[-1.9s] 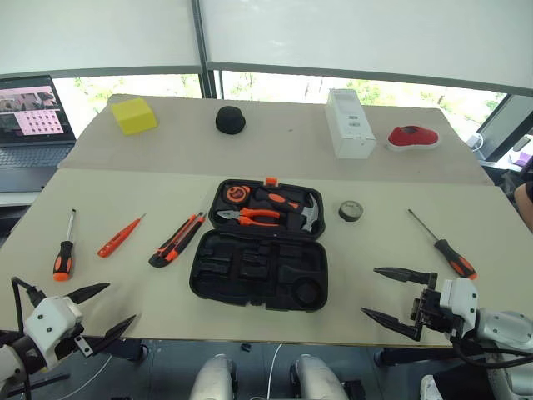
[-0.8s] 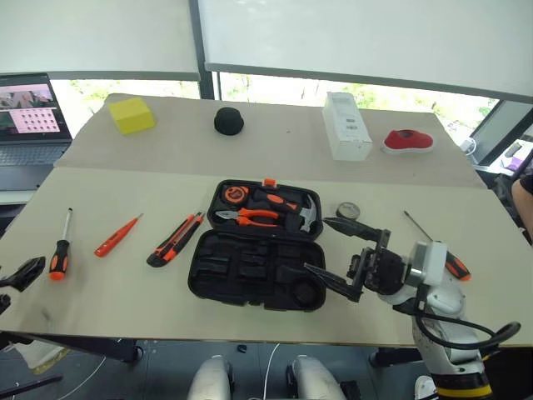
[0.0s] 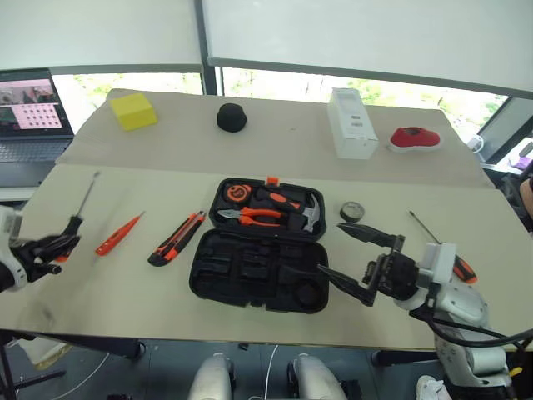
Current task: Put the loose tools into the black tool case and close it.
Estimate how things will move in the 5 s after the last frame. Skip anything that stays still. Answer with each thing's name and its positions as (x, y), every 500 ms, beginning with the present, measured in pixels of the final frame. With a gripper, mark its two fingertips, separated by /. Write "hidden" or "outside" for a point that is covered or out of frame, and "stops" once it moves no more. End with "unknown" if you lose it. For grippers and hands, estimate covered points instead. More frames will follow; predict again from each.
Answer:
black tool case: (260, 245) (260, 245) (266, 243) (270, 239) (270, 239) (269, 239) (265, 240) stops
black and orange flathead screwdriver: (75, 222) (248, 236) (257, 239) (260, 236) (261, 237) (262, 239) (258, 240) stops
orange voltage tester pen: (120, 237) hidden hidden (129, 231) (129, 231) (128, 232) (125, 237) stops
left gripper: (75, 235)/(80, 239) (236, 234)/(236, 241) (247, 235)/(245, 242) (259, 233)/(257, 238) (263, 232)/(262, 238) (260, 229)/(259, 245) (212, 230)/(219, 269) (224, 239)/(229, 283) (235, 238)/(240, 286) (231, 240)/(235, 288) (225, 243)/(230, 290)
right gripper: (337, 225)/(317, 266) (371, 232)/(351, 267) (370, 238)/(346, 275) (364, 241)/(342, 278) (366, 241)/(343, 276) (404, 250)/(375, 278) (498, 278)/(457, 291) (478, 245)/(450, 260) (458, 251)/(449, 259) (462, 249)/(449, 259) (459, 246)/(446, 256)

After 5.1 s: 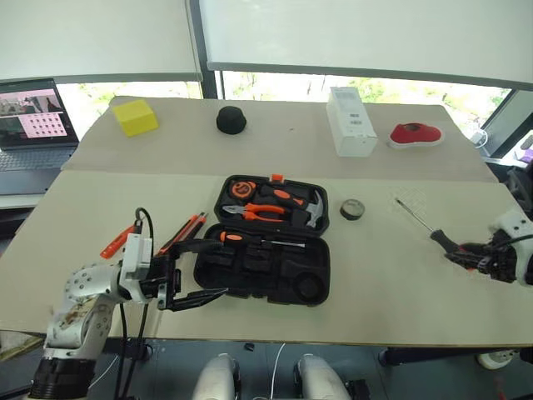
black and orange Phillips screwdriver: (440, 238) (297, 228) (274, 249) (283, 251) stops
orange voltage tester pen: (124, 238) (118, 236) (118, 236) (118, 236) (118, 236) (118, 236) (118, 236) (118, 236) (118, 236) (122, 234) (194, 225)
left gripper: (224, 243)/(229, 290) (199, 252)/(209, 294) (190, 257)/(202, 299) (194, 252)/(206, 294) (196, 249)/(209, 291) (197, 249)/(209, 290) (176, 252)/(193, 288) (92, 261)/(125, 276) (94, 239)/(125, 247) (114, 237)/(124, 242) (180, 222)/(183, 232)
right gripper: (458, 246)/(446, 255) (314, 227)/(316, 243) (292, 244)/(291, 257) (289, 245)/(290, 258) (293, 240)/(296, 262) (278, 248)/(278, 252) (285, 246)/(284, 255) (332, 228)/(324, 261) (336, 220)/(326, 263) (340, 228)/(330, 273) (351, 237)/(341, 282)

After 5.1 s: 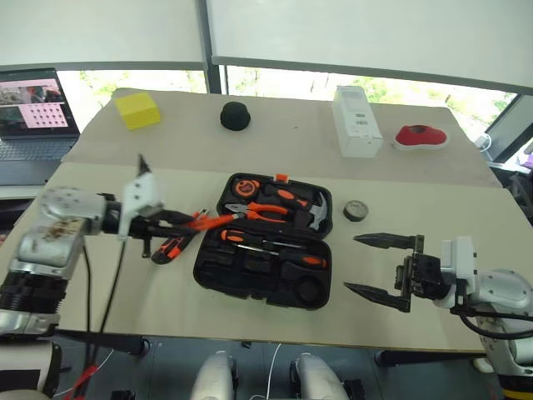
orange voltage tester pen: (212, 223) (245, 250) (240, 252) stops
orange and black utility knife: (181, 237) (181, 237) (181, 237) (181, 237) (181, 237) (181, 237) (181, 237) (181, 235) (181, 226) (181, 218) (213, 234)
left gripper: (196, 218)/(198, 230) (232, 240)/(229, 252) (231, 243)/(228, 255) (236, 244)/(233, 257) (243, 248)/(241, 252) (244, 244)/(243, 251) (199, 234)/(209, 253) (90, 255)/(117, 277) (126, 236)/(145, 256) (162, 217)/(174, 236) (203, 228)/(206, 248)
right gripper: (353, 238)/(343, 283) (351, 248)/(342, 293) (351, 248)/(342, 294) (350, 250)/(341, 296) (345, 253)/(338, 298) (341, 253)/(334, 298) (349, 246)/(340, 289) (367, 239)/(352, 279) (363, 238)/(351, 280) (360, 238)/(349, 280) (363, 248)/(355, 291)

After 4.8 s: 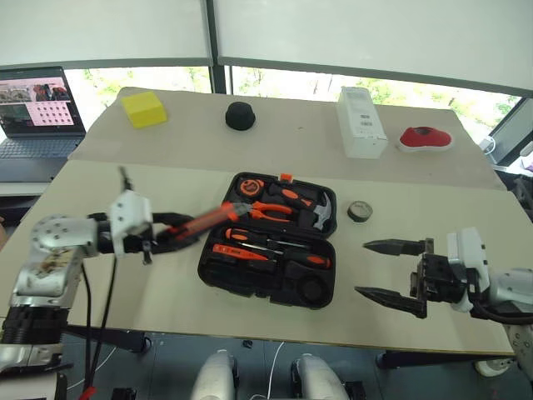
orange and black utility knife: (204, 223) (225, 251) (246, 273) (248, 277) (250, 280) (253, 282) (249, 282) stops
roll of black tape: (352, 210) (352, 210) (352, 210) (352, 210) (352, 210) (352, 210) (352, 210) (352, 210) (352, 210) (354, 209) (338, 219)
left gripper: (194, 218)/(199, 239) (217, 243)/(216, 262) (238, 263)/(232, 280) (243, 264)/(235, 279) (247, 265)/(238, 278) (252, 266)/(246, 276) (220, 223)/(228, 249) (185, 207)/(197, 239) (205, 213)/(215, 247) (214, 217)/(221, 254) (216, 232)/(218, 275)
right gripper: (362, 245)/(354, 288) (365, 253)/(357, 296) (366, 258)/(358, 301) (364, 252)/(355, 294) (363, 246)/(352, 286) (361, 244)/(349, 284) (408, 251)/(385, 279) (416, 224)/(391, 250) (378, 201)/(360, 226) (356, 206)/(348, 219) (337, 222)/(333, 230)

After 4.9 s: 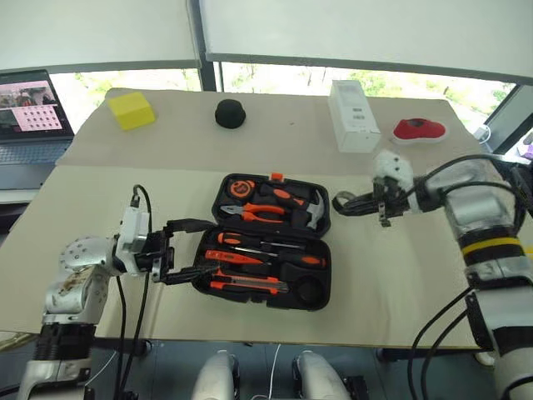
black tool case: (265, 242) (265, 240) (265, 240) (269, 242) (273, 244) (276, 245) (276, 245) (276, 245) (276, 245) (271, 238) (268, 260)
orange voltage tester pen: (237, 258) (237, 255) (237, 255) (241, 259) (245, 263) (247, 266) (247, 266) (247, 266) (247, 266) (242, 266) hidden
orange and black utility knife: (247, 282) (247, 279) (247, 279) (251, 283) (256, 286) (260, 289) (260, 289) (260, 289) (260, 289) (255, 290) hidden
roll of black tape: (345, 202) (311, 283) (308, 286) (314, 287) (321, 289) (326, 290) (326, 290) (326, 290) (326, 290) (321, 291) hidden
left gripper: (217, 225)/(221, 267) (209, 258)/(205, 306) (207, 255)/(205, 303) (211, 249)/(208, 282) (214, 243)/(212, 260) (218, 238)/(217, 244) (225, 228)/(224, 234) (232, 217)/(232, 223) (233, 213)/(233, 218) (218, 208)/(219, 214) (196, 234)/(201, 243)
right gripper: (343, 205)/(340, 212) (311, 289)/(306, 299) (305, 289)/(301, 300) (314, 270)/(312, 279) (323, 252)/(322, 259) (329, 238)/(330, 242) (325, 227)/(326, 232) (321, 217)/(321, 221) (322, 217)/(322, 221) (327, 215)/(327, 221) (340, 238)/(337, 249)

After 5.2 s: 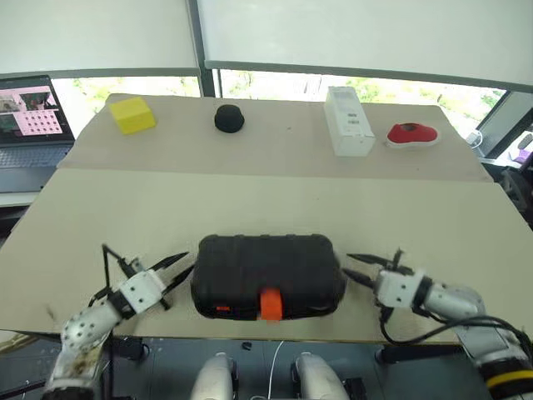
black tool case: (268, 277) (268, 279) (265, 274) (257, 251) (257, 247) (257, 247) (256, 247) (253, 246) (251, 245) stops
left gripper: (189, 252)/(196, 264) (196, 237)/(199, 244) (203, 235)/(203, 239) (195, 235)/(195, 240) (191, 207)/(191, 210) (245, 221)/(245, 225) (255, 225)/(255, 228) (254, 225)/(254, 229) (256, 227)/(256, 231) (252, 229)/(252, 233) (152, 239)/(170, 268)
right gripper: (346, 254)/(342, 269) (338, 294)/(336, 301) (322, 308)/(321, 312) (307, 264)/(307, 267) (316, 264)/(316, 267) (295, 275)/(295, 278) (287, 272)/(287, 275) (284, 265)/(284, 268) (282, 265)/(282, 268) (279, 265)/(279, 268) (348, 247)/(338, 283)

